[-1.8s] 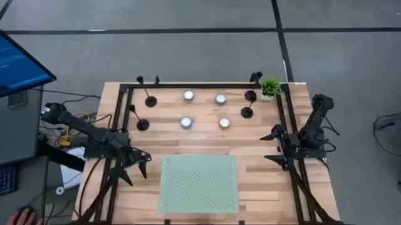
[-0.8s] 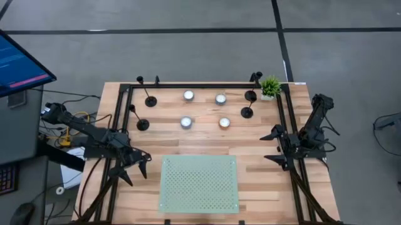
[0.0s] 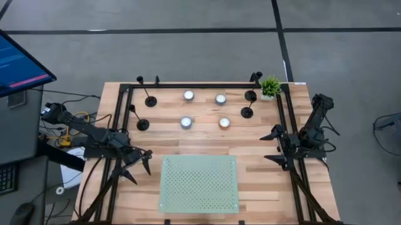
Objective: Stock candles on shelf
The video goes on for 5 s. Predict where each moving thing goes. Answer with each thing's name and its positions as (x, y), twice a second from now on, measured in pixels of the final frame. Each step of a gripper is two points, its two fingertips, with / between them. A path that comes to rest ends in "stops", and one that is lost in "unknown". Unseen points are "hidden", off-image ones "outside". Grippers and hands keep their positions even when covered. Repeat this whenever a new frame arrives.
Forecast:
left gripper: (150, 176)/(137, 185) (155, 169)/(144, 178) (159, 155)/(148, 164) (155, 133)/(145, 140) (149, 113)/(142, 120) (156, 97)/(156, 106) (141, 77)/(151, 84) (129, 64)/(145, 68) (150, 67)/(162, 74) (178, 73)/(179, 82) (165, 67)/(164, 74)
right gripper: (259, 139)/(264, 156) (259, 139)/(264, 156) (259, 139)/(264, 156) (259, 139)/(264, 156) (259, 139)/(264, 156) (259, 139)/(264, 156) (259, 139)/(264, 156) (259, 139)/(264, 156) (261, 137)/(266, 154) (264, 132)/(270, 148) (266, 129)/(273, 145)

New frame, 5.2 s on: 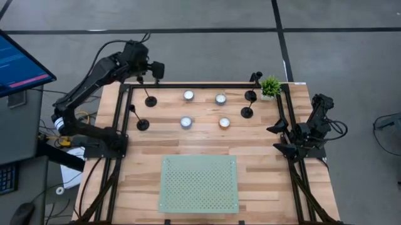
left gripper: (154, 66)/(155, 75) (152, 69)/(156, 77) (178, 104)/(187, 112) (179, 108)/(188, 117) (180, 113)/(190, 121) (181, 117)/(191, 124) (180, 117)/(190, 124) (179, 117)/(189, 125) (178, 114)/(187, 122) (177, 117)/(187, 125) (177, 118)/(186, 126)

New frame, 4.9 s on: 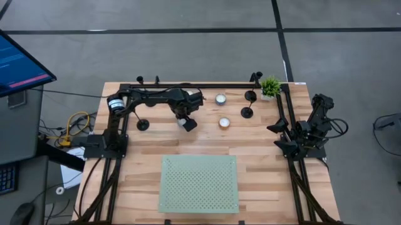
blue tealight candle: (182, 122) (181, 124) (180, 122) (185, 127) (193, 150) (193, 164) (193, 166) (192, 168) (193, 170) (193, 174) (193, 175)
left gripper: (177, 117)/(187, 126) (177, 119)/(185, 128) (176, 118)/(185, 126) (182, 123)/(188, 131) (195, 145)/(188, 154) (195, 158)/(189, 169) (195, 160)/(189, 171) (195, 162)/(189, 173) (196, 162)/(188, 175) (198, 161)/(198, 173) (199, 133)/(196, 144)
right gripper: (266, 128)/(274, 142) (266, 128)/(274, 142) (266, 128)/(274, 142) (266, 128)/(274, 142) (266, 128)/(274, 142) (266, 128)/(274, 142) (266, 128)/(274, 142) (266, 128)/(274, 142) (266, 128)/(274, 142) (272, 124)/(280, 139) (304, 110)/(319, 138)

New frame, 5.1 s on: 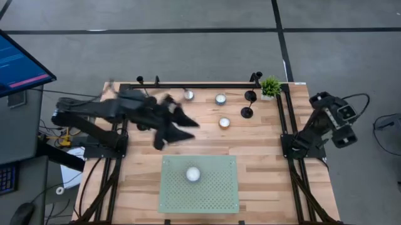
left gripper: (200, 126)/(195, 137) (180, 111)/(178, 119) (161, 96)/(162, 102) (150, 89)/(152, 94) stops
right gripper: (311, 106)/(328, 137) (270, 118)/(279, 145) (229, 130)/(230, 153) (209, 143)/(207, 167) (202, 158)/(201, 185) (196, 162)/(196, 186) (194, 166)/(194, 181) (202, 174)/(204, 187) (213, 183)/(215, 196) (225, 191)/(228, 204) (229, 193)/(231, 206)

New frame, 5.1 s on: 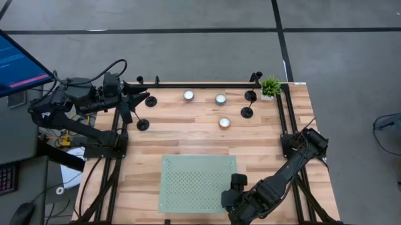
orange tealight candle: (224, 123) (224, 123) (224, 123) (224, 123) (224, 123) (224, 123) (224, 123) (224, 123) (220, 121) (216, 119) (213, 117)
right gripper: (229, 193)/(231, 206) (231, 193)/(232, 206) (232, 190)/(233, 208) (234, 177)/(231, 200) (233, 135)/(225, 153) (232, 113)/(222, 127) (231, 115)/(221, 126) (231, 117)/(221, 126) stops

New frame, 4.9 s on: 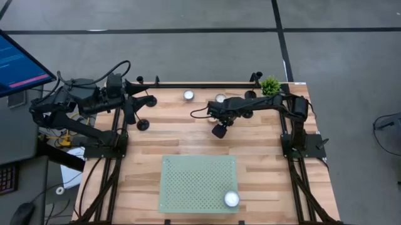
orange tealight candle: (213, 117) (212, 117) (212, 117) (211, 117) (211, 117) (211, 117) (211, 117) (213, 121) (219, 143) (215, 173) (204, 179)
right gripper: (231, 121)/(221, 129) (222, 113)/(218, 126) (215, 107)/(215, 123) (214, 107)/(213, 123) (213, 109)/(213, 124) (212, 110)/(213, 124) (212, 111)/(212, 123) (214, 115)/(215, 127) (218, 136)/(221, 149) (213, 167)/(218, 180) (202, 173)/(207, 186)

